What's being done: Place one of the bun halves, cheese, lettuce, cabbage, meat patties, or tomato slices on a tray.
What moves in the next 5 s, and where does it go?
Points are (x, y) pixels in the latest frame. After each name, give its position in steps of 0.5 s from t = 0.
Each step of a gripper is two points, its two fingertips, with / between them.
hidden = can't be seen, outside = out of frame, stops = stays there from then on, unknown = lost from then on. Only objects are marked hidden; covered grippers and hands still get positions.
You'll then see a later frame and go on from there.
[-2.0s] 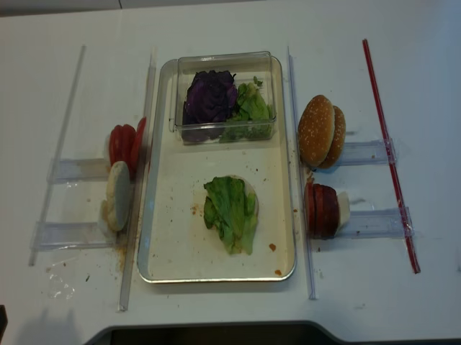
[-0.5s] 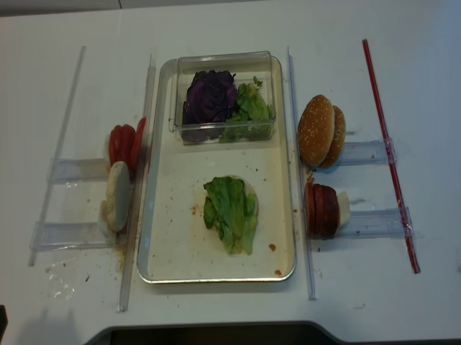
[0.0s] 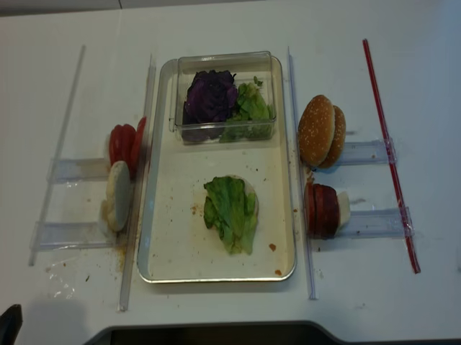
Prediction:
red tomato slice: (137, 147) (137, 147) (137, 147) (137, 147) (137, 147) (137, 147) (137, 147) (136, 148) (134, 147) (133, 138) (132, 129)
black robot gripper: (14, 305)/(19, 305) (1, 283)/(5, 282) (25, 183)/(52, 184) (49, 125)/(88, 128) (76, 124)/(112, 128) (108, 126)/(143, 132) (129, 135)/(159, 143) (130, 144)/(149, 149) (130, 141)/(142, 146) (128, 131)/(140, 136) (127, 120)/(139, 125)

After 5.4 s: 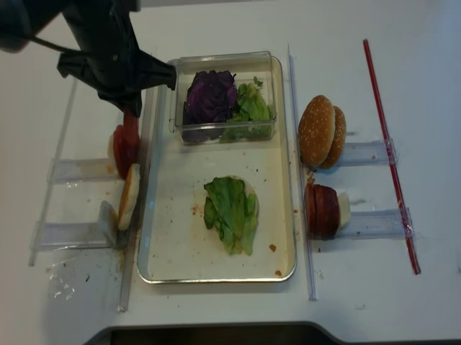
red tomato slice: (131, 123) (146, 144) (160, 165) (192, 178) (222, 189) (236, 195) (239, 196) (238, 199) (236, 201) stops
black robot gripper: (126, 113)/(138, 117) (141, 139)/(152, 143) (156, 164)/(167, 168) (189, 178)/(199, 181) (218, 188)/(228, 192) (233, 195)/(242, 197) (235, 196)/(244, 198) (233, 198)/(242, 201) (226, 197)/(237, 198) (215, 193)/(229, 191) (205, 188)/(223, 184)

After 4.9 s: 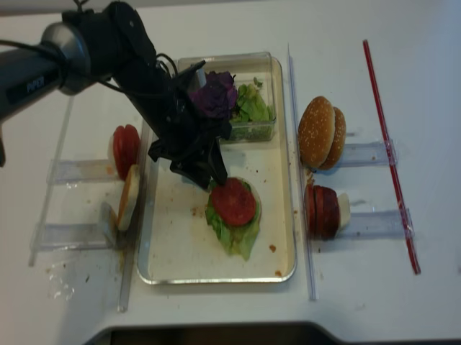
black robot gripper: (207, 189)/(223, 185) (192, 186)/(215, 182) (177, 183)/(204, 184) (168, 178)/(196, 181) (156, 167)/(184, 172) (140, 150)/(170, 157) (111, 133)/(141, 136) (77, 159)/(111, 160) (42, 188)/(80, 188) (24, 224)/(58, 224) (21, 266)/(42, 267)

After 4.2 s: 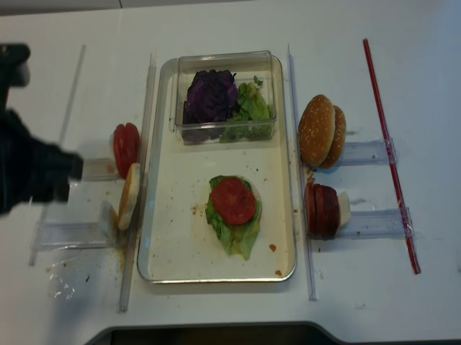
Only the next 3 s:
black robot gripper: (26, 202)/(66, 202) (23, 244)/(50, 245) (20, 286)/(35, 287) (18, 318)/(24, 319) (23, 309)/(28, 310) stops

